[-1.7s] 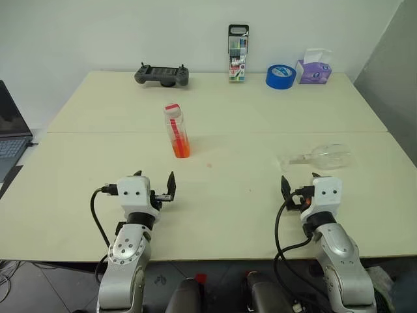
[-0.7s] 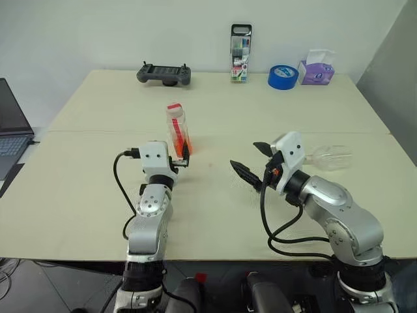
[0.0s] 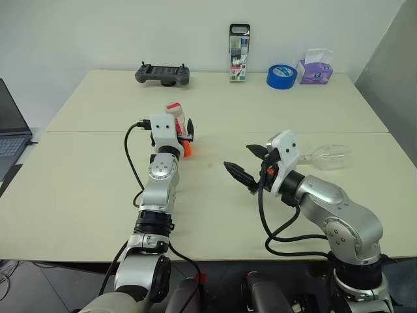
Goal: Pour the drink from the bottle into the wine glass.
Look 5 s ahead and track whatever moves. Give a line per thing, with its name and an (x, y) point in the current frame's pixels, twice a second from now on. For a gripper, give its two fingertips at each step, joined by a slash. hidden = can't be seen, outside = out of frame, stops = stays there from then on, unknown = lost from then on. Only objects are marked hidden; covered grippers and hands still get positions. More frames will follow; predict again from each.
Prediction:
clear bottle with orange drink: (177, 132) (179, 131) (181, 130) (198, 132) (220, 143) (234, 152) (242, 148) (248, 141) (242, 148) (241, 154) (242, 156)
white bottle cap with red stripe: (172, 110) (174, 109) (177, 108) (194, 108) (219, 120) (236, 130) (244, 125) (248, 117) (242, 125) (243, 132) (245, 133)
left gripper: (163, 119)/(190, 118) (166, 117)/(188, 116) (169, 116)/(187, 115) (188, 117)/(208, 119) (215, 130)/(233, 136) (232, 140)/(248, 149) (237, 134)/(255, 142) (241, 125)/(262, 134) (236, 132)/(254, 142) (236, 138)/(253, 148) (237, 140)/(253, 151)
right gripper: (223, 162)/(246, 145) (224, 162)/(247, 146) (225, 163)/(248, 147) (225, 132)/(250, 118) (217, 125)/(244, 113) (216, 126)/(239, 116) (227, 136)/(244, 127) (234, 147)/(244, 131) (231, 142)/(245, 126) (232, 135)/(252, 124) (232, 131)/(253, 123)

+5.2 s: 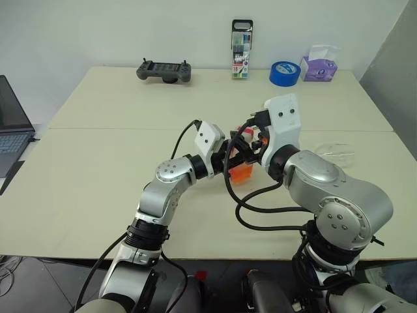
white bottle cap with red stripe: (245, 134) (246, 134) (254, 133) (249, 131) (246, 129) (245, 129) (245, 129) (249, 125) (245, 125) (242, 126) (242, 128)
left gripper: (237, 140)/(253, 151) (237, 140)/(253, 151) (246, 140)/(264, 151) (242, 137)/(260, 148) (239, 136)/(255, 147) (238, 136)/(254, 147) (238, 136)/(254, 147) (241, 133)/(259, 144) (237, 133)/(254, 145) (233, 134)/(250, 146) (233, 135)/(249, 146)
right gripper: (231, 132)/(253, 123) (234, 134)/(250, 125) (245, 140)/(254, 123) (237, 147)/(253, 122) (232, 137)/(257, 119) (232, 132)/(256, 118) (234, 131)/(251, 121) (240, 133)/(254, 118) (236, 139)/(243, 116) (231, 137)/(248, 115) (226, 130)/(250, 115)

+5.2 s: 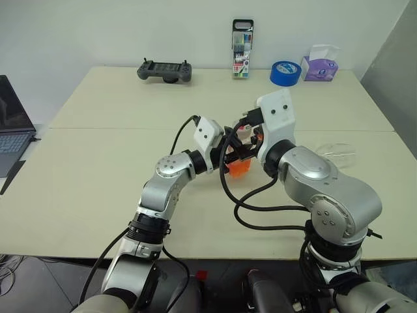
clear bottle with orange drink: (240, 150) (239, 153) (240, 155) (238, 164) (242, 165) (244, 165) (243, 163) (241, 161) (240, 160) (239, 162) (235, 161)
white bottle cap with red stripe: (242, 128) (240, 130) (239, 130) (238, 139) (242, 139) (246, 139) (244, 137) (243, 135) (242, 135) (240, 138) (237, 138)
left gripper: (233, 135)/(250, 147) (232, 137)/(248, 149) (231, 139)/(250, 151) (232, 146)/(251, 160) (235, 147)/(254, 160) (237, 147)/(255, 161) (236, 145)/(255, 159) (235, 143)/(254, 156) (234, 142)/(254, 155) (232, 144)/(252, 157) (229, 143)/(249, 156)
right gripper: (224, 127)/(249, 115) (230, 130)/(246, 121) (227, 135)/(240, 121) (229, 147)/(233, 130) (226, 142)/(238, 122) (223, 137)/(244, 118) (228, 137)/(243, 118) (233, 138)/(243, 117) (238, 137)/(244, 113) (238, 132)/(254, 101) (229, 127)/(257, 110)

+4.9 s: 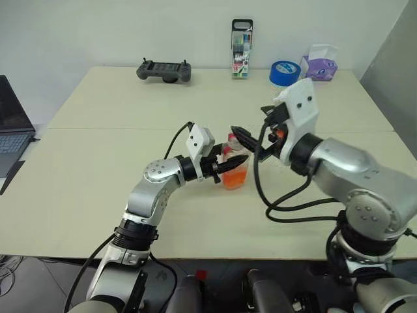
clear bottle with orange drink: (235, 162) (236, 160) (236, 160) (235, 159) (230, 154) (220, 143) (222, 140) (166, 124) (140, 127) stops
white bottle cap with red stripe: (237, 139) (238, 136) (238, 135) (243, 136) (277, 148) (343, 175) (324, 184) hidden (324, 184) stops
left gripper: (229, 143)/(249, 156) (230, 143)/(250, 155) (230, 142)/(249, 153) (229, 142)/(248, 154) (224, 137)/(243, 149) (212, 128)/(233, 137) (214, 123)/(235, 133) (154, 113)/(175, 114) (126, 115)/(146, 113) (125, 116)/(146, 115) (121, 122)/(152, 122)
right gripper: (231, 127)/(260, 108) (220, 128)/(248, 115) (222, 127)/(250, 116) (226, 131)/(244, 124) (259, 147)/(272, 138) (335, 174)/(351, 169) (319, 179)/(343, 174) (220, 159)/(242, 138) (182, 151)/(202, 130) (183, 157)/(204, 137) (188, 157)/(207, 139)

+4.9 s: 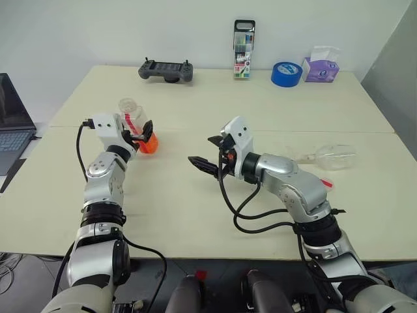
clear wine glass: (318, 158) (318, 158) (318, 158) (318, 158) (318, 158) (309, 156) (271, 148) (232, 140) (211, 136) stops
left gripper: (121, 120)/(151, 120) (123, 128)/(153, 128) (175, 149)/(200, 159) (213, 160)/(235, 176) (227, 164)/(247, 184) (230, 166)/(250, 187) (205, 167)/(227, 184) (179, 168)/(204, 181) (160, 167)/(187, 176) (161, 163)/(188, 172) (159, 159)/(186, 166)
right gripper: (188, 157)/(207, 139) (188, 158)/(208, 140) (222, 161)/(242, 149) (259, 155)/(276, 157) (285, 146)/(292, 161) (293, 142)/(294, 161) (259, 145)/(263, 156) (225, 149)/(232, 151) (205, 152)/(215, 148) (199, 158)/(214, 151) (206, 167)/(226, 153)

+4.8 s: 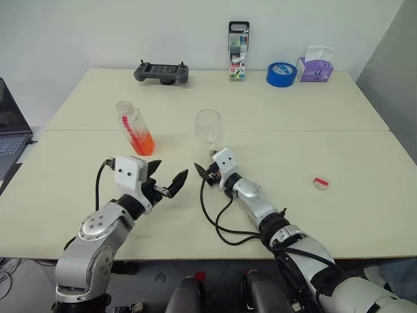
clear bottle with orange drink: (139, 127) (139, 127) (139, 127) (139, 127) (139, 127) (139, 127) (139, 127) (156, 98) (170, 79) (175, 84) (179, 94)
left gripper: (162, 160)/(188, 169) (155, 157)/(183, 162) (142, 150)/(172, 152) (126, 139)/(157, 139) (118, 131)/(149, 130) (118, 120)/(148, 119) (124, 113)/(149, 112) (147, 86)/(167, 86) (171, 60)/(190, 76) (185, 67)/(194, 87) (195, 81)/(193, 100)
right gripper: (194, 162)/(215, 151) (224, 174)/(242, 156) (236, 161)/(250, 131) (229, 124)/(241, 88) (227, 110)/(244, 82) (223, 104)/(241, 77) (224, 106)/(243, 80) (244, 137)/(264, 111) (262, 146)/(285, 121) (271, 155)/(296, 129) (278, 165)/(303, 139)

